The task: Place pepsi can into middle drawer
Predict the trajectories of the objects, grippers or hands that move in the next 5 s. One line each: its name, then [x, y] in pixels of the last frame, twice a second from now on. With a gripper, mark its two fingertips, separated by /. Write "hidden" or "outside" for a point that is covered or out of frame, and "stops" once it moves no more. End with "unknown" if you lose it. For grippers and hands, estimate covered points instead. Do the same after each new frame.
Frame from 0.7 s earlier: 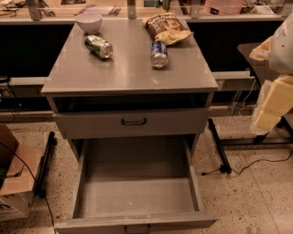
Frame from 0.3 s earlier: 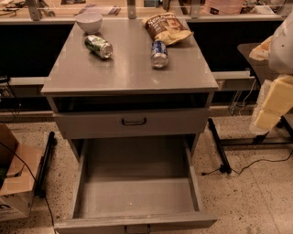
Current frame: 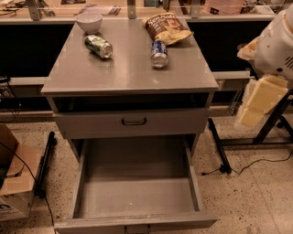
blue pepsi can: [159, 54] [159, 54] [159, 54] [159, 54] [159, 54] [159, 54] [159, 54] [159, 54] [159, 54] [153, 54] [142, 56]
robot gripper with yellow fingers: [241, 126]/[239, 55] [232, 122]/[230, 54] [222, 118]/[225, 54] [209, 108]/[219, 51] [189, 90]/[205, 45] [176, 81]/[192, 45] [166, 75]/[182, 44] [158, 71]/[174, 44] [150, 68]/[165, 44] [143, 66]/[156, 44] [136, 64]/[145, 46]

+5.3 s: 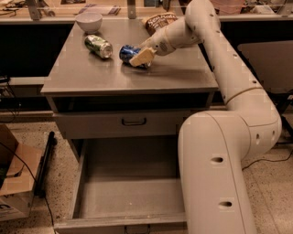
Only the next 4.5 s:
blue pepsi can: [135, 57] [137, 51] [150, 37] [152, 43] [152, 95] [149, 151] [145, 169] [144, 172] [144, 179] [144, 183]
robot gripper with yellow fingers: [132, 63]/[137, 47] [139, 57]/[140, 40] [153, 46]/[151, 23] [154, 56]/[154, 26] [154, 105]/[156, 79] [150, 158]/[153, 138] [146, 174]/[149, 158] [144, 177]/[148, 162] [143, 183]/[148, 169] [144, 187]/[149, 173]

